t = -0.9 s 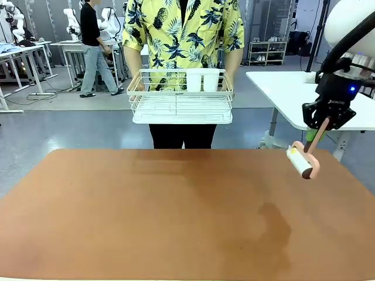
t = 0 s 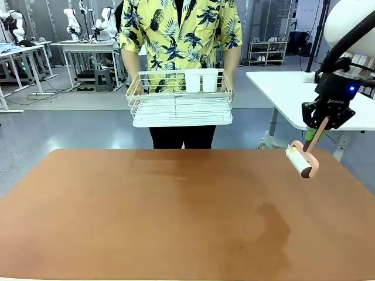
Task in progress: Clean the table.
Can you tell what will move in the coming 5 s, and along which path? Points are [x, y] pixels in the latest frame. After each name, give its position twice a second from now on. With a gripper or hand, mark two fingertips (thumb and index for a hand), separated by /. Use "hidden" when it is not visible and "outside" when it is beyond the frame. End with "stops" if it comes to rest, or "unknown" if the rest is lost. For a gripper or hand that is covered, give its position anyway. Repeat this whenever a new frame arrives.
white wire dish rack: [180, 98] [182, 97] [197, 98] [219, 100] [195, 127] [190, 152] [190, 157] stops
hand on the left: [139, 91]/[137, 106] [140, 92]/[138, 107] [155, 102]/[154, 116] [180, 102]/[177, 117] [147, 121]/[142, 136] [136, 140]/[131, 155] [143, 138]/[139, 151] [154, 131]/[151, 141] [163, 128]/[161, 136] [150, 128]/[148, 135] [133, 127]/[129, 133]
hand on the right: [222, 87]/[226, 102] [220, 83]/[223, 97] [223, 80]/[226, 90] [241, 83]/[246, 93] [241, 116]/[247, 130] [244, 139]/[249, 154] [244, 139]/[248, 151] [244, 133]/[247, 143] [238, 128]/[240, 137] [219, 124]/[220, 134] [204, 123]/[206, 133]

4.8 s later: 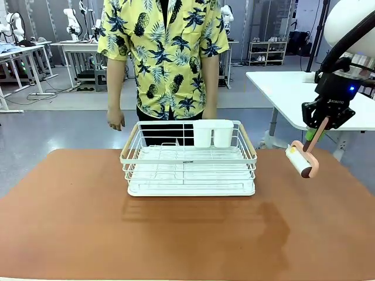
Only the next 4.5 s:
pink lint roller: [305, 153] [307, 151] [307, 141] [305, 139] [306, 151] [309, 166] [311, 173] [313, 178] [318, 187] [319, 190]
hand on the left: [124, 126]/[120, 131] [147, 128]/[144, 136] [146, 128]/[143, 136] [159, 128]/[156, 136] [164, 126]/[162, 135] [167, 125]/[165, 134] [159, 129]/[156, 138] [144, 133]/[140, 141] [140, 134]/[136, 143] [144, 130]/[140, 139]
hand on the right: [204, 122]/[206, 132] [204, 124]/[207, 133] [219, 124]/[221, 133] [218, 123]/[219, 132] [216, 123]/[218, 133] [215, 123]/[217, 133] [213, 122]/[215, 132] [209, 118]/[212, 127] [206, 117]/[210, 123] [214, 121]/[217, 129]
robot's right gripper: [316, 140]/[309, 139] [316, 139]/[310, 139] [319, 129]/[312, 127] [313, 129]/[310, 125] [317, 146]/[314, 141] [320, 164]/[317, 159] [328, 174]/[316, 154] [335, 180]/[321, 158] [345, 178]/[329, 154] [346, 177]/[330, 154]

